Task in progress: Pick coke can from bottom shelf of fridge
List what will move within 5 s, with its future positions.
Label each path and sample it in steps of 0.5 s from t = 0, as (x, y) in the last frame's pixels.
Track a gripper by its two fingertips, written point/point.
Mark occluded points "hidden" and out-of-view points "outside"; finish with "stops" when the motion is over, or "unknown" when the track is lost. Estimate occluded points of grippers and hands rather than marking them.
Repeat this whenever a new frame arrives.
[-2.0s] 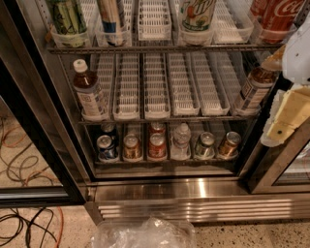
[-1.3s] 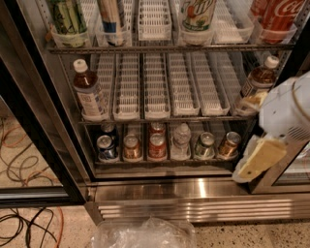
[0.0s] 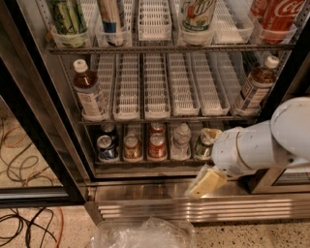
yellow two-finger gripper: (202, 132)/(189, 195) (182, 151)/(154, 209) (170, 156)/(136, 211) (167, 157)/(129, 211) (171, 164)/(131, 218) (173, 167)/(131, 221) (174, 165)/(132, 217) (177, 164)/(133, 213) (178, 159)/(127, 196) (182, 159)/(130, 194) (182, 161)/(130, 188)

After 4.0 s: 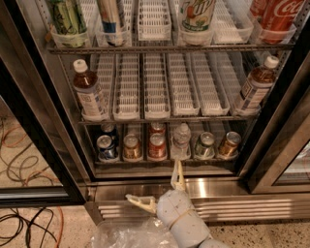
yellow two-finger gripper: (178, 159)/(127, 196) (182, 159)/(130, 194) (182, 161)/(130, 188) (179, 164)/(130, 182) (178, 164)/(129, 177) (179, 162)/(129, 174) (178, 161)/(129, 172) (175, 160)/(131, 168) (172, 158)/(134, 165) (170, 158)/(136, 164) (168, 157)/(138, 162)

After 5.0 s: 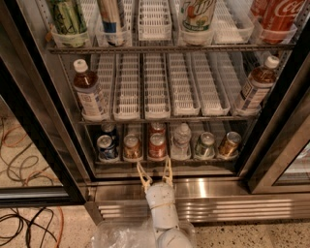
red coke can: (157, 146) (157, 146) (157, 146) (157, 146) (157, 146) (157, 146) (157, 146) (157, 146) (157, 146) (156, 142) (155, 140)
yellow two-finger gripper: (168, 157)/(138, 162) (167, 153)/(138, 159) (167, 149)/(140, 154) (169, 144)/(142, 148) (171, 140)/(144, 143) (170, 139)/(145, 142) (168, 139)/(146, 141) (168, 140)/(146, 142) (168, 140)/(146, 142) (167, 137)/(145, 139) (166, 134)/(144, 136)

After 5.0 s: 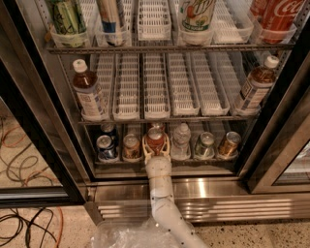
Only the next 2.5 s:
red coke can: (155, 140) (155, 141) (158, 150) (162, 164) (164, 179) (164, 186)
red coke can: (156, 133) (156, 134) (156, 135) (156, 137) (156, 140) (156, 145)
yellow two-finger gripper: (166, 134)/(144, 136) (166, 134)/(144, 136) (169, 143)/(146, 145) (174, 156)/(150, 158) (175, 169)/(152, 173) (175, 174)/(152, 184)

